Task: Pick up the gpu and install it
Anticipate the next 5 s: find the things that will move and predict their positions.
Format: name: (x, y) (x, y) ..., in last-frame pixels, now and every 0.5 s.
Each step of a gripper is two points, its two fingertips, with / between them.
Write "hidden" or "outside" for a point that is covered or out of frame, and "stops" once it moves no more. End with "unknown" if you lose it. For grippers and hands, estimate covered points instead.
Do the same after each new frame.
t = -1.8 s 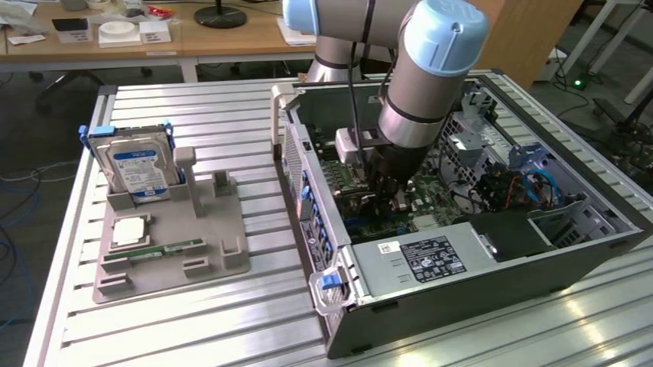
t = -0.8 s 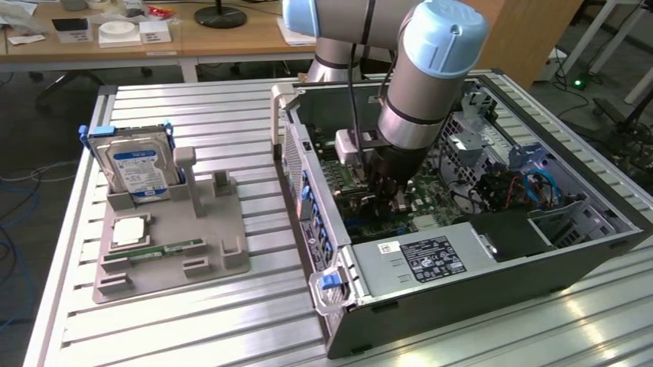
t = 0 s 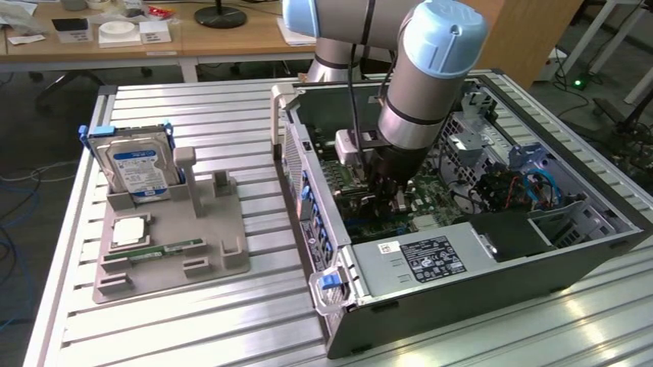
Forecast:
gripper: (371, 209)/(374, 218) (371, 209)/(374, 218) (370, 209)/(374, 218) (370, 209)/(373, 218) (369, 211)/(373, 220) (369, 212)/(373, 221) (369, 212)/(372, 221) (369, 210)/(373, 222) (369, 205)/(375, 221) (371, 199)/(377, 214) (374, 191)/(380, 207)

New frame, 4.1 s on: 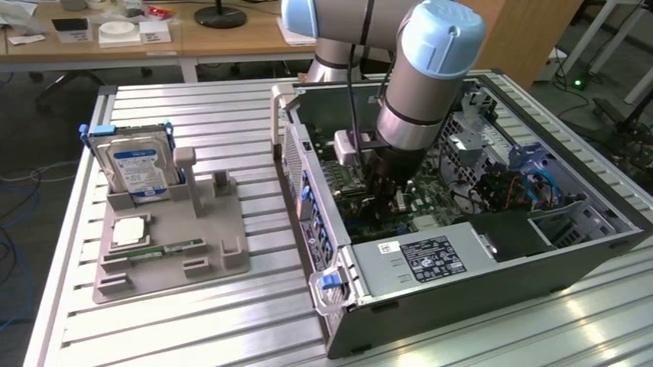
gripper: (370, 204)/(375, 220) (372, 197)/(378, 213) (374, 190)/(380, 206) (375, 186)/(382, 202) (376, 189)/(380, 199) (378, 194)/(378, 195) (378, 194)/(378, 194) (378, 194)/(378, 194) (378, 194)/(378, 194) (376, 194)/(376, 195) (368, 196)/(368, 196)

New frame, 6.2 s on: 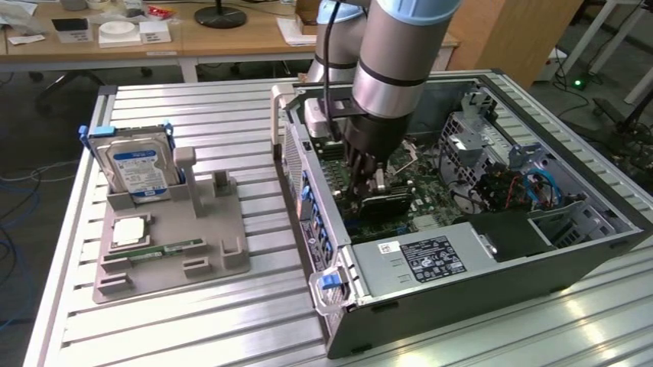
gripper: (354, 197)/(354, 197) (355, 190)/(355, 190) (353, 187)/(353, 187) (344, 189)/(344, 189) (338, 190)/(338, 190) (334, 191)/(334, 191) stops

